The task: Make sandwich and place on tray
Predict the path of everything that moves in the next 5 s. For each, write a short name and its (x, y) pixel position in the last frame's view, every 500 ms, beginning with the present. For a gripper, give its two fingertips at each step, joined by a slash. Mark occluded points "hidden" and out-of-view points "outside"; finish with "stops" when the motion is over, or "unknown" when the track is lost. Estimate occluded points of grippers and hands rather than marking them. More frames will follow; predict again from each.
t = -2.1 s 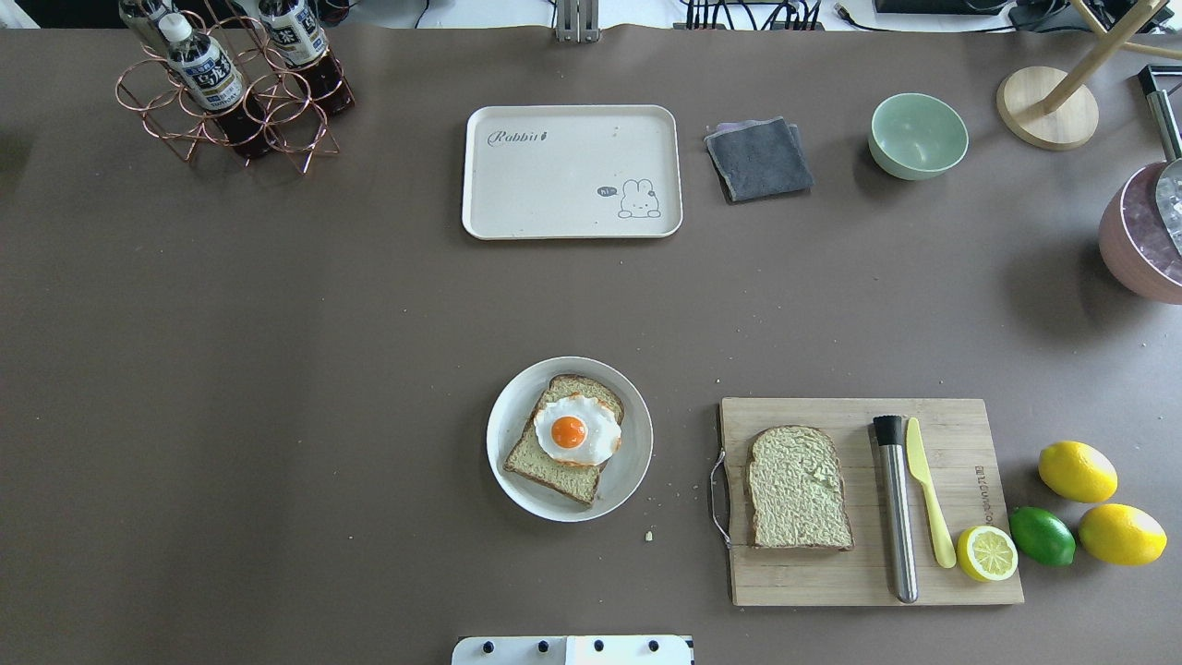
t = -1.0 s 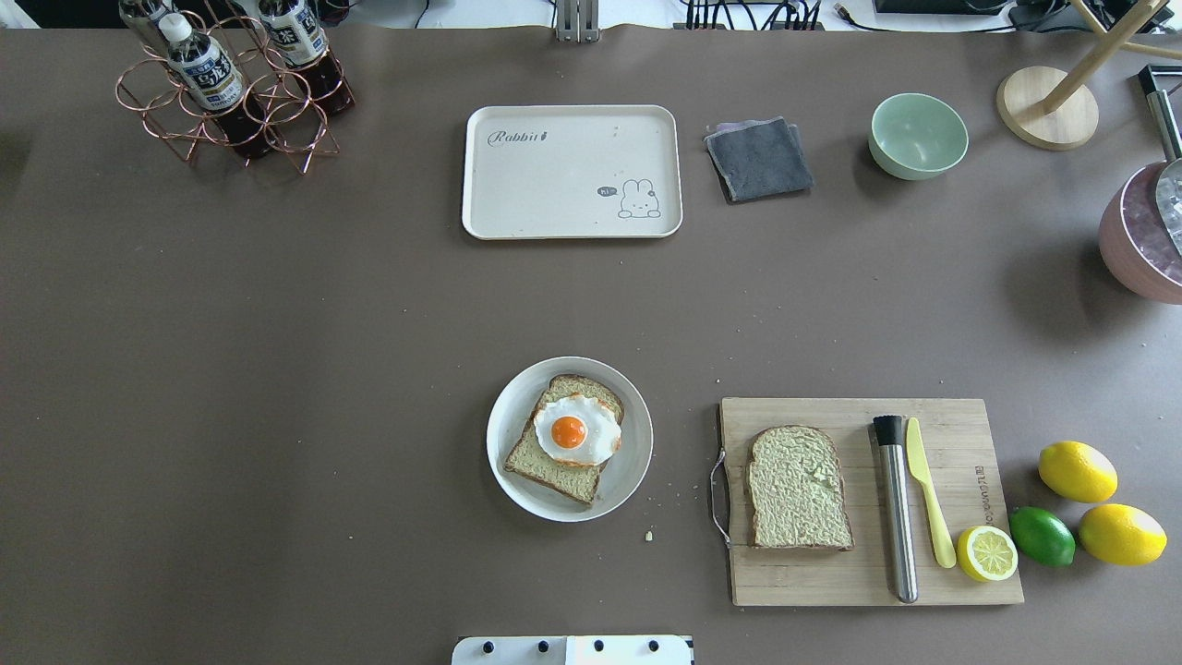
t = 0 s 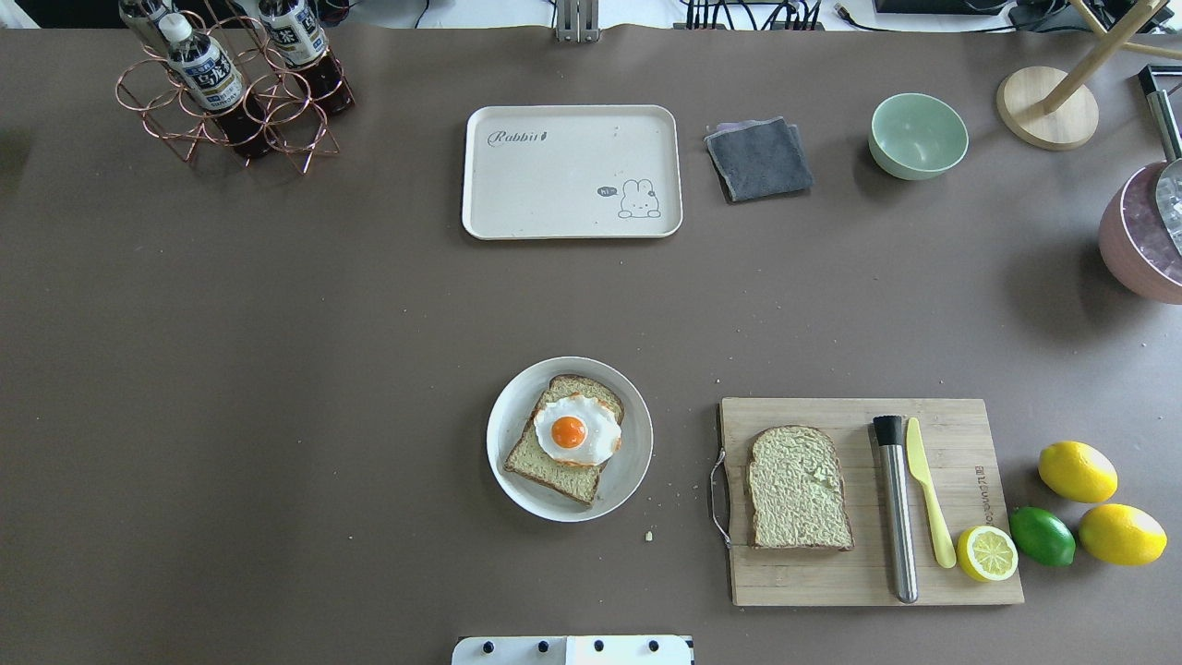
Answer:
right gripper: outside outside outside (1164, 264)/(1149, 288) (1089, 267)/(1076, 290) (926, 311)/(917, 333) (834, 380)/(829, 400) (825, 434)/(823, 452) (818, 475)/(819, 492) (820, 468)/(821, 483) (820, 451)/(819, 469)

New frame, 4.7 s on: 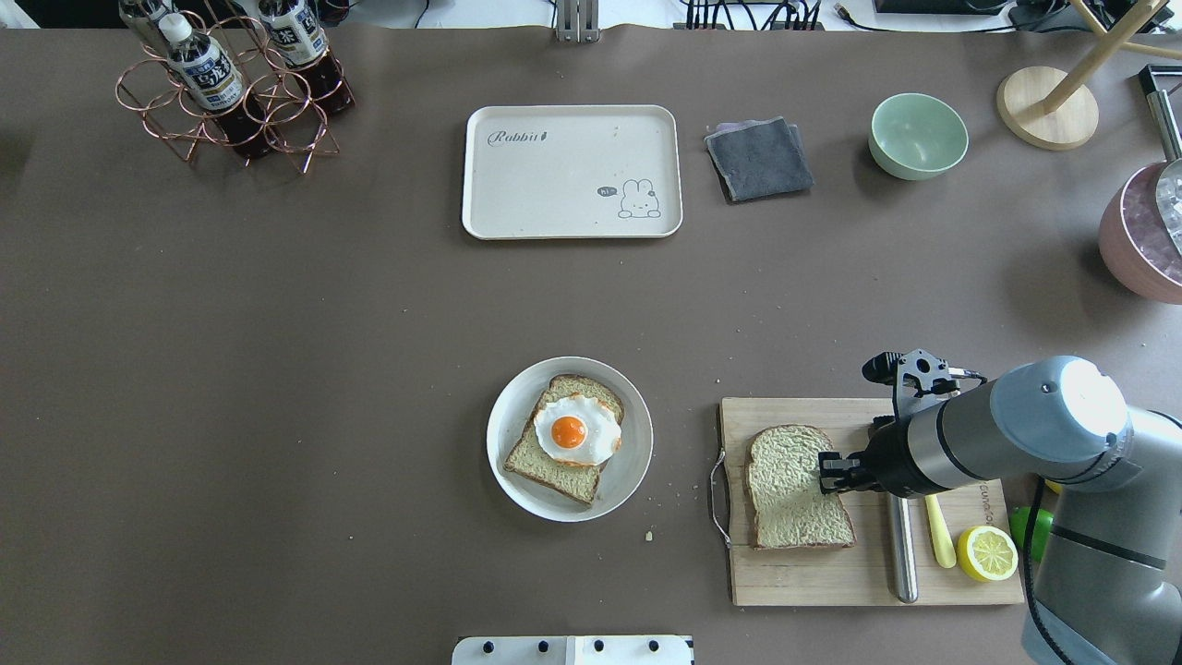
plain bread slice: (800, 488) (781, 469) (693, 453) (576, 462) (575, 462) (569, 445) (567, 427) stops
right gripper: (820, 465)/(822, 480) (812, 445)/(810, 463) (725, 426)/(721, 447) (595, 434)/(598, 449) (590, 435)/(594, 450) (585, 420)/(588, 435) (580, 397)/(584, 412) (580, 393)/(586, 421) (640, 354)/(644, 381) (700, 314)/(701, 341) (760, 279)/(760, 305)

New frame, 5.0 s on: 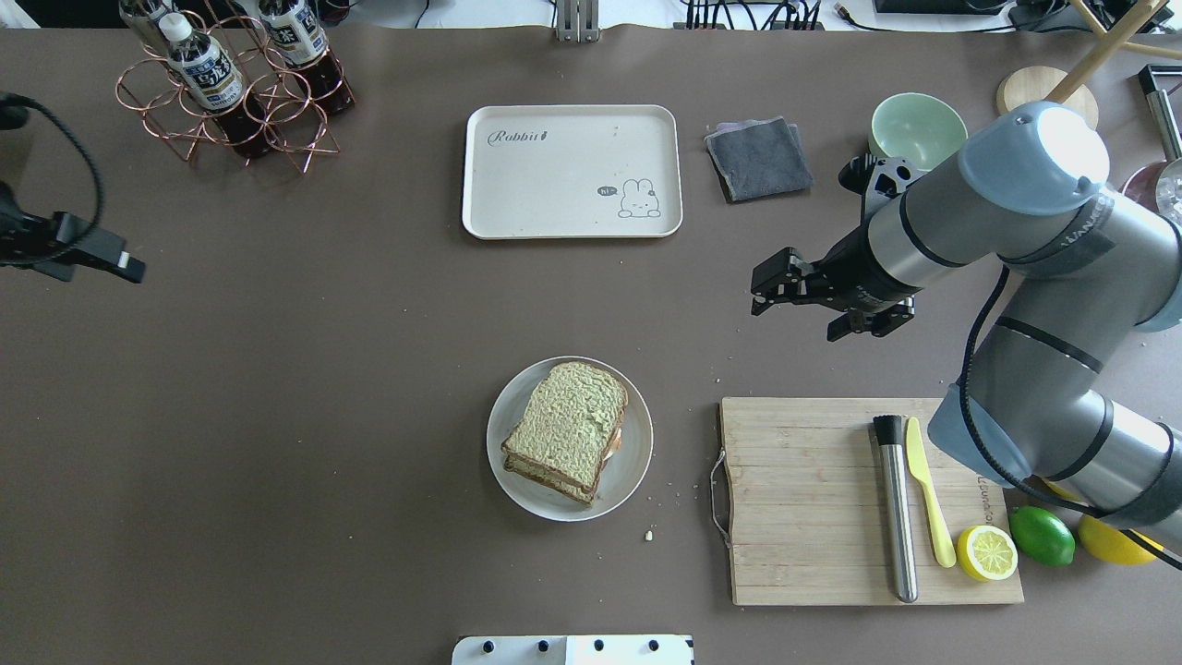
plain bread slice: (565, 427) (565, 427) (565, 427) (565, 427) (565, 427) (566, 427) (568, 431) (571, 426) (575, 347) (578, 268) (567, 194)
plain bread slice: (565, 440) (565, 440) (565, 440) (565, 440) (565, 440) (565, 440) (566, 444) (568, 439) (574, 363) (580, 286) (572, 211)
fried egg: (576, 430) (576, 430) (576, 430) (576, 430) (576, 430) (577, 431) (578, 435) (580, 430) (583, 351) (585, 272) (576, 198)
round white plate: (569, 440) (569, 440) (569, 440) (569, 440) (569, 440) (569, 440) (570, 443) (571, 438) (576, 362) (580, 286) (571, 211)
left gripper: (124, 249)/(142, 273) (289, 300)/(299, 321) (454, 350)/(455, 368) (490, 372)/(488, 390) (509, 403)/(505, 420) (514, 405)/(511, 421) (519, 408)/(515, 421) (523, 404)/(519, 414) (523, 338)/(520, 348) (523, 272)/(521, 281) (514, 198)/(514, 206)
right gripper: (754, 279)/(754, 305) (820, 281)/(819, 306) (887, 282)/(884, 307) (909, 284)/(903, 308) stops

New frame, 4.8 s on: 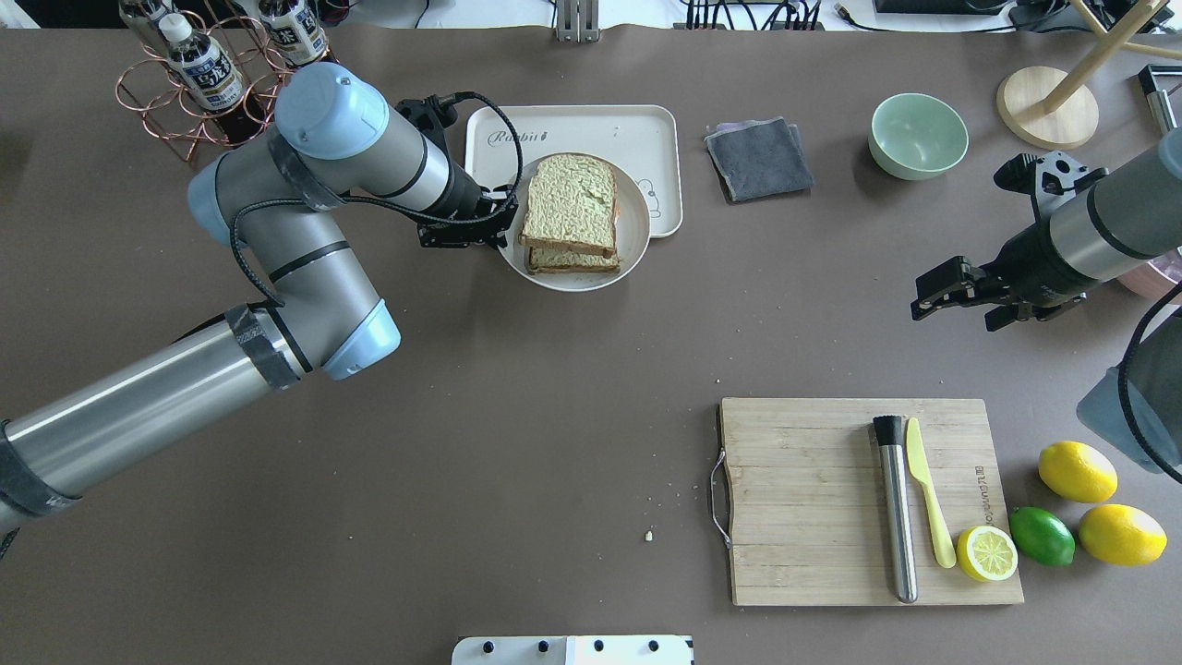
plain bread slice: (569, 205) (565, 177) (562, 155) (566, 152) stops
plain bread slice: (574, 222) (569, 194) (566, 171) (570, 169) stops
fried egg: (578, 209) (573, 181) (569, 159) hidden hidden hidden hidden hidden hidden hidden hidden
round white plate: (573, 222) (567, 194) (564, 171) (567, 169) stops
left gripper: (515, 209)/(515, 218) (513, 181)/(513, 189) (510, 157)/(510, 167) (501, 151)/(503, 170) (492, 144)/(497, 172) (488, 140)/(493, 174) outside outside outside outside outside
right gripper: (918, 286)/(912, 310) (916, 285)/(910, 309) (914, 284)/(908, 308) (913, 284)/(907, 308) (911, 283)/(906, 307) (938, 280)/(932, 304) (993, 276)/(986, 299) (1048, 272)/(1040, 294) (1075, 270)/(1067, 292) outside outside

